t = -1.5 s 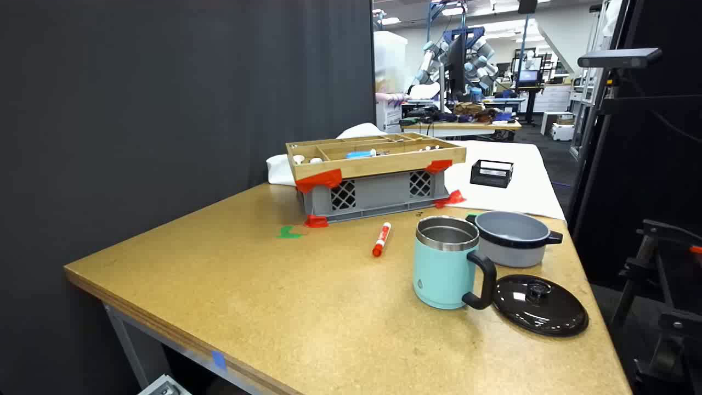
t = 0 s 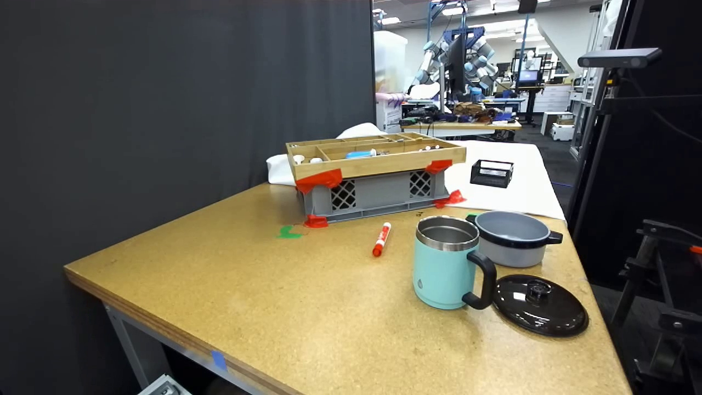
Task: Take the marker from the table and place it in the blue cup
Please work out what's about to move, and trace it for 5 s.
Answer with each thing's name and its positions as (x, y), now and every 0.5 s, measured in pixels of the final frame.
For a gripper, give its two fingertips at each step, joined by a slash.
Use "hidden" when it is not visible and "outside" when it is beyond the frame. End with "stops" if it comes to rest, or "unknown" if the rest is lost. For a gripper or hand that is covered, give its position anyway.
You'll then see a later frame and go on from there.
red and white marker: (382, 239) (382, 239) (382, 239) (382, 239) (382, 239) (382, 239) (382, 239) (382, 239) (382, 239) (382, 221) (382, 200)
gripper: (523, 11)/outside (511, 40)/(482, 31) (477, 98)/(433, 94) (453, 147)/(406, 144) (426, 171)/(380, 169) (428, 176)/(383, 174) (418, 213)/(376, 213) (408, 234)/(366, 232) (404, 250)/(374, 248) (392, 249)/(382, 248) (381, 233)/(372, 232)

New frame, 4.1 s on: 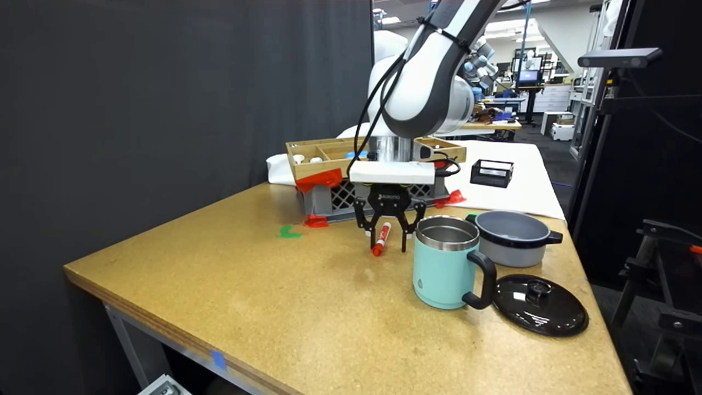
red and white marker: (382, 239) (382, 218) (382, 198) (384, 180) (390, 174) (400, 167) (428, 157) (456, 147) (468, 159) (457, 204) (446, 249)
gripper: (403, 250)/(375, 248) (391, 249)/(382, 248) (380, 227)/(371, 226) (391, 184)/(381, 182) (399, 177)/(389, 176) (400, 178)/(390, 177) (408, 171)/(398, 169) (455, 146)/(442, 143) (502, 154)/(488, 152) (498, 197)/(485, 194) (474, 215)/(438, 207)

